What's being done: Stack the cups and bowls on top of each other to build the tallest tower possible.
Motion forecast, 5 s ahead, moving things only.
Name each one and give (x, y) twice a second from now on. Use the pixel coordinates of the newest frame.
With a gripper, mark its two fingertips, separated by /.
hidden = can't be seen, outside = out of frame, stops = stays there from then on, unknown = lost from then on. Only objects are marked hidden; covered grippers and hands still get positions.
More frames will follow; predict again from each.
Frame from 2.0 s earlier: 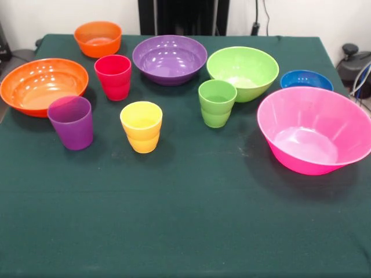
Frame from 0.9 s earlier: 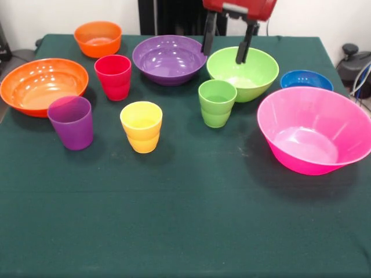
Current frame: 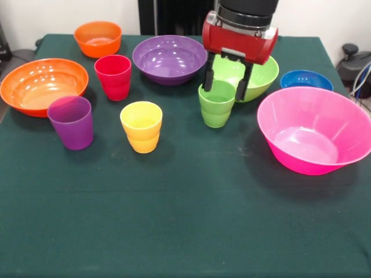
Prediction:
gripper: (236, 100)/(212, 92) (242, 109)/(217, 101) (251, 113)/(224, 105) (268, 126)/(242, 119) (267, 138)/(242, 131) (265, 144)/(240, 136) (265, 144)/(240, 136) (273, 138)/(248, 132) (270, 135)/(246, 130) (263, 139)/(240, 135) (269, 142)/(245, 138)

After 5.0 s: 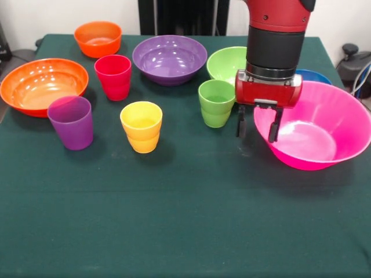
large pink bowl: (312, 125) (312, 126) (312, 126) (312, 126) (312, 126) (322, 129) (322, 130) (321, 130) (321, 130) (314, 127) (312, 127)
gripper: (269, 142)/(245, 138) (283, 142)/(259, 139) (287, 140)/(264, 139) (283, 140)/(260, 139) (281, 141)/(258, 139) (274, 140)/(269, 139) (274, 139)/(270, 139) (280, 140)/(263, 139) (279, 142)/(258, 141) (273, 144)/(252, 142) (270, 143)/(248, 141)

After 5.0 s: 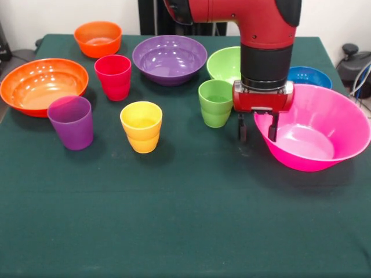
gripper: (270, 143)/(248, 141) (275, 138)/(252, 137) (277, 136)/(253, 135) (276, 136)/(254, 135) (267, 136)/(265, 136) (268, 136)/(265, 136) (276, 136)/(254, 136) stops

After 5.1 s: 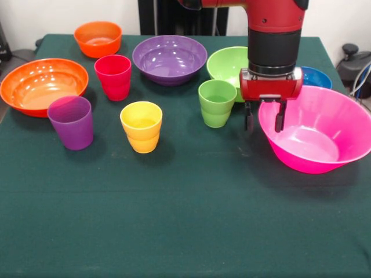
gripper: (277, 132)/(255, 132) (278, 125)/(255, 124) (279, 119)/(255, 119) (276, 122)/(253, 122) (271, 125)/(250, 125) stops

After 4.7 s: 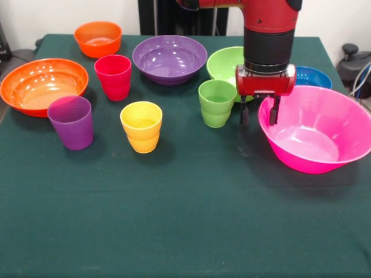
gripper: (271, 125)/(250, 124) (271, 125)/(250, 124) (274, 122)/(251, 121) (275, 120)/(252, 120) (274, 121)/(251, 121) (265, 123)/(255, 123) (263, 123)/(261, 123) (263, 123)/(261, 123) (270, 124)/(249, 124) stops

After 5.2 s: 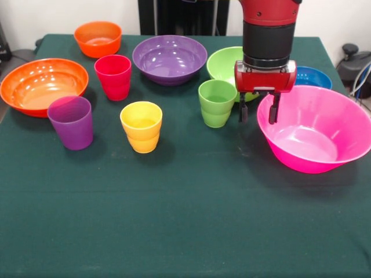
large pink bowl: (315, 129) (315, 129) (315, 129) (315, 129) (315, 129) (315, 129) (311, 127) (297, 125) (265, 122) (224, 120) (199, 115)
gripper: (271, 123)/(249, 123) (271, 123)/(249, 123) (272, 122)/(249, 121) (265, 122)/(256, 122) (261, 122)/(261, 122) (261, 121)/(261, 121) (261, 113)/(261, 113) (257, 101)/(257, 101) (240, 90)/(240, 90) (211, 77)/(211, 77) (171, 55)/(171, 55)

